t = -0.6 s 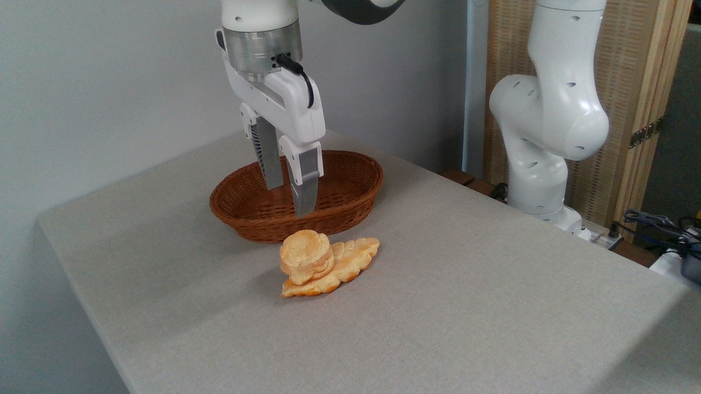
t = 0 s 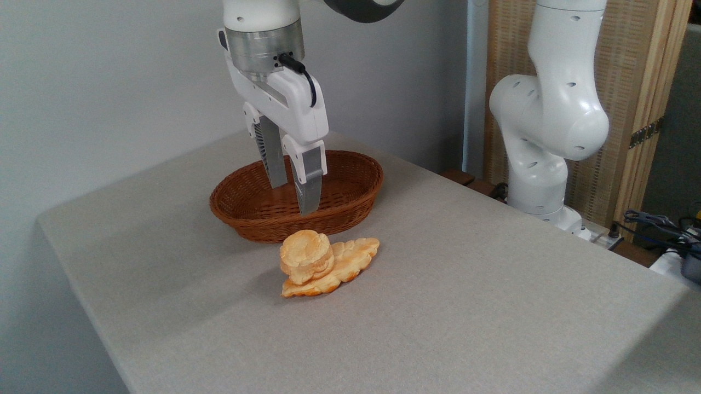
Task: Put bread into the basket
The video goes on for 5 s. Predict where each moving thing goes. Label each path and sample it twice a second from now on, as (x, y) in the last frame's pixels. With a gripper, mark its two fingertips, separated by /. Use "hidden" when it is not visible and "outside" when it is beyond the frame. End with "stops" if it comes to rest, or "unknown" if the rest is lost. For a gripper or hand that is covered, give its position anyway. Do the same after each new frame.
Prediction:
round bread roll: (307, 257) (307, 257) (307, 257) (307, 257) (307, 257) (301, 248) (288, 226) (274, 203) (270, 187) (282, 188) (290, 195)
robot gripper: (309, 211)/(278, 185) (314, 213)/(285, 186) (320, 214)/(291, 187) (315, 242)/(287, 213) (317, 263)/(291, 234) (311, 256)/(287, 229) (295, 230)/(275, 206) (279, 205)/(263, 183) (273, 188)/(261, 170) (278, 187)/(269, 169) (274, 197)/(257, 172)

